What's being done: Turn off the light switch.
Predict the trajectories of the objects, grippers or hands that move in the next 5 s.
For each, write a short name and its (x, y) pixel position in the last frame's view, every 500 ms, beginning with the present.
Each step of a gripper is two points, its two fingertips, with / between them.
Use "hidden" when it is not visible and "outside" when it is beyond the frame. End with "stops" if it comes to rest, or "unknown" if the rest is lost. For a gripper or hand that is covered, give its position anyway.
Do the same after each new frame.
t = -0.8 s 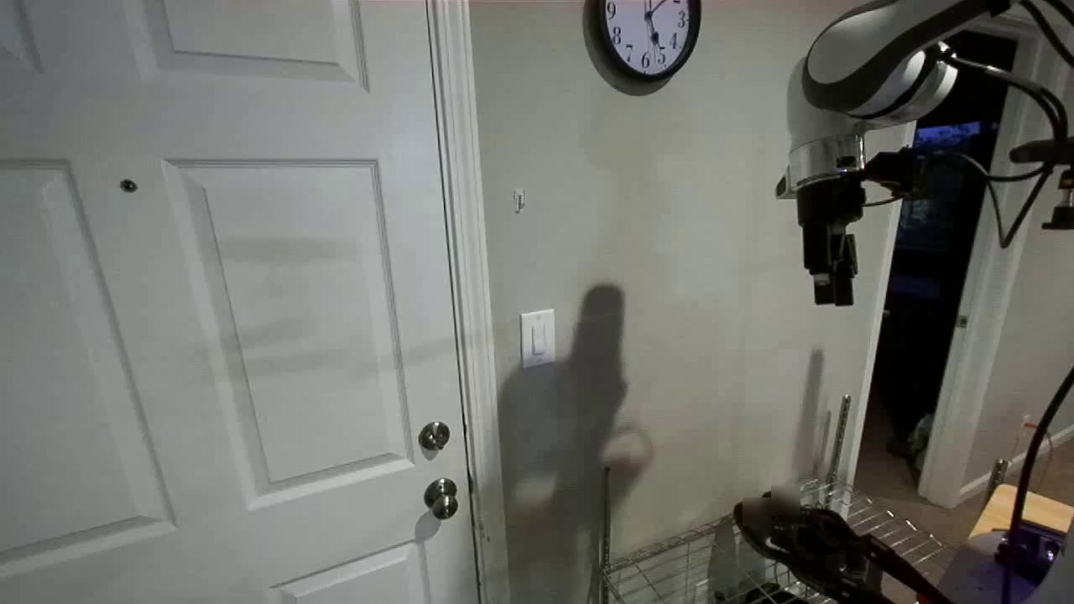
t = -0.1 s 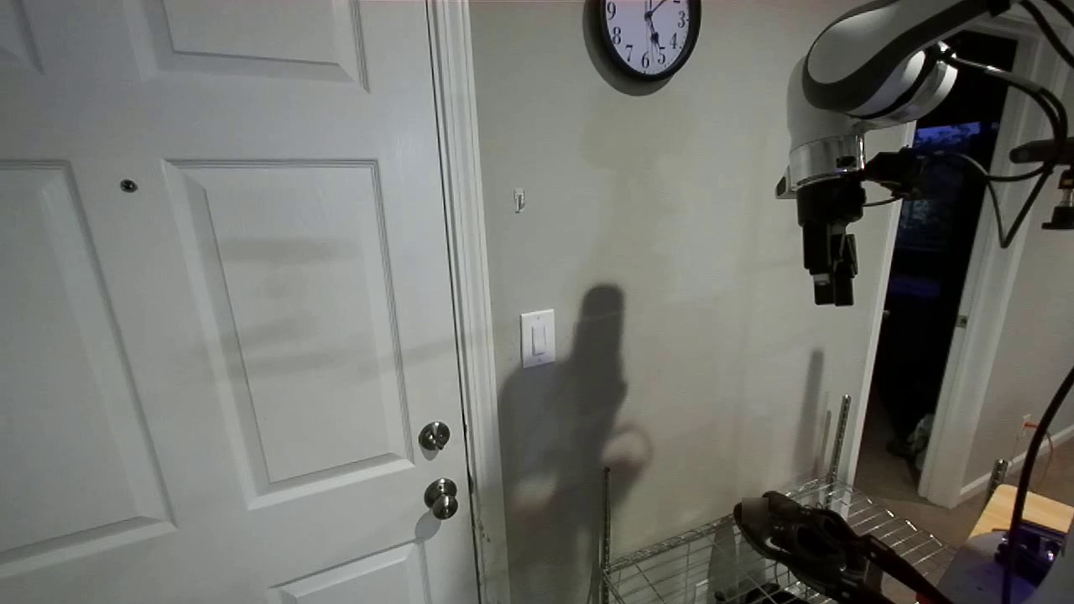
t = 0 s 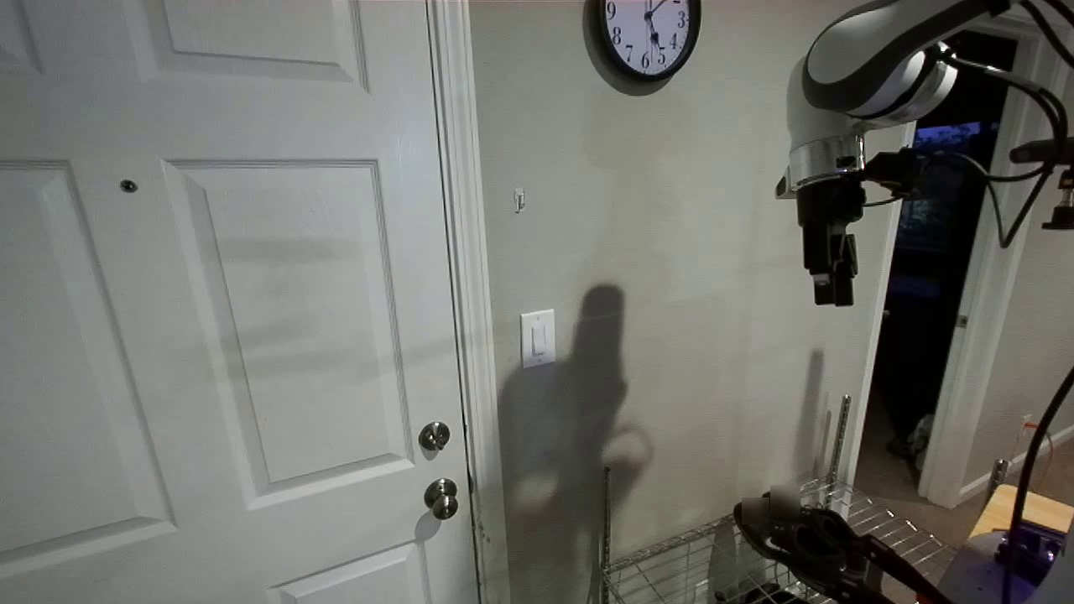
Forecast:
gripper: (845, 306)/(826, 306) (844, 306)/(825, 306) (798, 312)/(783, 317) (702, 335)/(689, 347) (650, 342)/(631, 359) (629, 344)/(597, 359) (617, 345)/(579, 356) (617, 345)/(579, 356) (614, 348)/(582, 357) (590, 362)/(576, 367) (574, 368)/(573, 368)

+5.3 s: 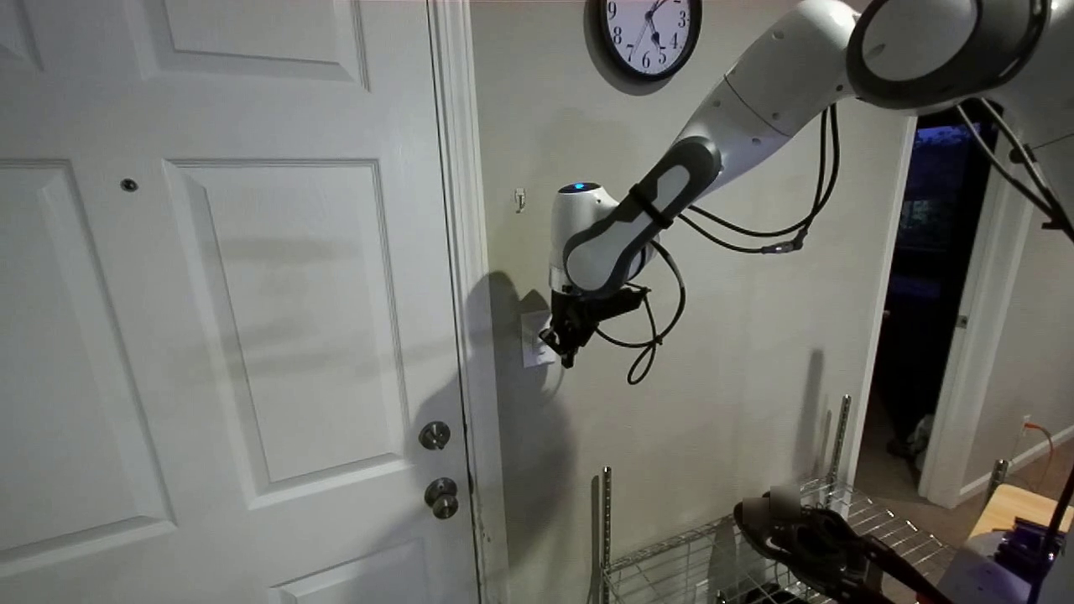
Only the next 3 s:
gripper: (568, 365)/(567, 365) (559, 357)/(558, 358) (551, 352)/(550, 353) (548, 350)/(548, 351) (546, 350)/(546, 350) (545, 350)/(545, 350) (546, 362)/(545, 362)

